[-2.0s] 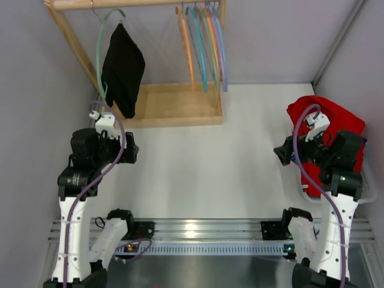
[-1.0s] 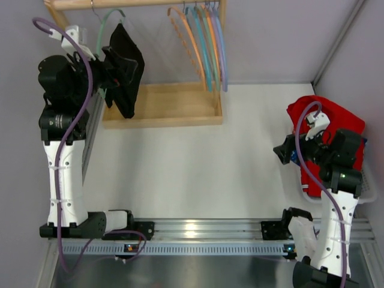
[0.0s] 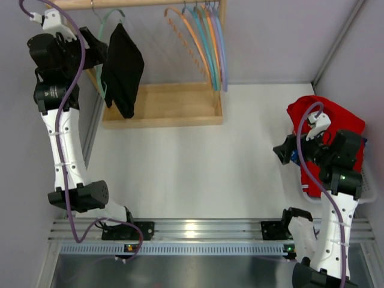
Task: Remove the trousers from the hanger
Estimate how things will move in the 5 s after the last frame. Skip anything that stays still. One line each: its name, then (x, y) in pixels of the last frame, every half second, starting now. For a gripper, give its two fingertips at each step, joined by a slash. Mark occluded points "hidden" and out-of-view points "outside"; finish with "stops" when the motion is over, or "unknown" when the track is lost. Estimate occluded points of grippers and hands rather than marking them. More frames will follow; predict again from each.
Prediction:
black trousers: (122, 71) (123, 71) (122, 70) (122, 68) (124, 78) (130, 99) (138, 111) (138, 115) (133, 119) (136, 117) (138, 116)
mint green hanger: (107, 47) (107, 46) (106, 45) (104, 44) (107, 57) (113, 80) (118, 94) (118, 98) stops
robot's left gripper: (84, 49)/(105, 46) (97, 57)/(109, 56) (104, 53)/(107, 53) (102, 46)/(105, 45) (105, 61)/(107, 60) (117, 92)/(119, 92) (119, 102)/(121, 101) (121, 102)/(123, 101) (122, 101)/(124, 100) stops
robot's right gripper: (274, 148)/(294, 143) (273, 149)/(293, 144) (273, 149)/(293, 144) (273, 149)/(293, 144) (273, 149)/(293, 144) (274, 140)/(295, 134) (236, 126)/(252, 110) (164, 157)/(172, 131) (127, 156)/(136, 128) (127, 147)/(137, 122) (134, 133)/(147, 112)

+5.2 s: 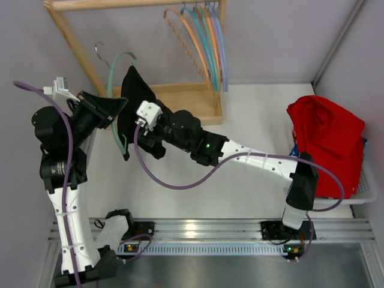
black trousers: (139, 115) (139, 117) (140, 116) (141, 114) (144, 117) (151, 114) (159, 105) (178, 78) (242, 71) (317, 85) (354, 113)
mint green hanger: (118, 98) (118, 99) (118, 99) (119, 99) (124, 102) (129, 108) (130, 110) (131, 114) (131, 116) stops
robot's left gripper: (124, 100)/(126, 99) (125, 100)/(126, 99) (125, 100)/(126, 99) (125, 100)/(126, 99) (128, 103)/(129, 102) (133, 111)/(134, 110) (133, 113)/(134, 112) (134, 116)/(136, 115) (134, 119)/(136, 118) stops
robot's right gripper: (137, 128)/(148, 110) (133, 142)/(142, 126) (136, 138)/(151, 117) (143, 120)/(147, 113) (142, 111)/(142, 111) (151, 89)/(151, 89) (159, 65)/(159, 65) (187, 21)/(187, 21) outside outside outside

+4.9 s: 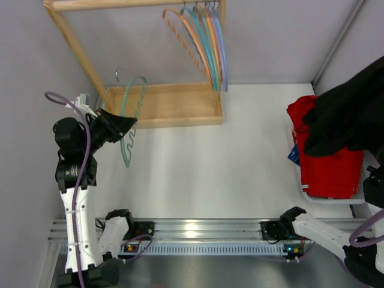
black trousers: (354, 113) (354, 114) (339, 125) (339, 127) (334, 132) (329, 137) stops
mint green hanger: (131, 117) (130, 117) (128, 116) (128, 115) (125, 108) (121, 100) (120, 90) (121, 64) (139, 48) (154, 46) (171, 47)
robot's left gripper: (134, 120)/(136, 119) (134, 120)/(136, 120) (133, 121)/(135, 121) (132, 120)/(134, 119) (130, 115)/(132, 114) (126, 108)/(128, 108) (123, 97)/(125, 97) (135, 70)/(138, 70) (145, 48)/(148, 48) (162, 51)/(165, 51) (177, 51)/(180, 50)
robot's right gripper: outside outside outside (383, 71)/(383, 71) (342, 129)/(342, 129) (340, 125)/(360, 124) (341, 107)/(376, 104) (336, 99)/(371, 99) (332, 104)/(368, 104) (332, 105)/(367, 104) (331, 106)/(365, 106)

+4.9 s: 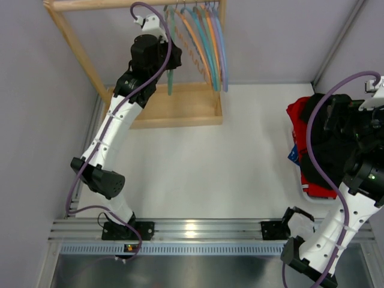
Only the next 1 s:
robot's left gripper: (176, 51)/(179, 50) (165, 57)/(182, 57) (121, 77)/(146, 78)
robot's right gripper: (331, 106)/(365, 106) (329, 107)/(363, 106) (317, 110)/(348, 109)

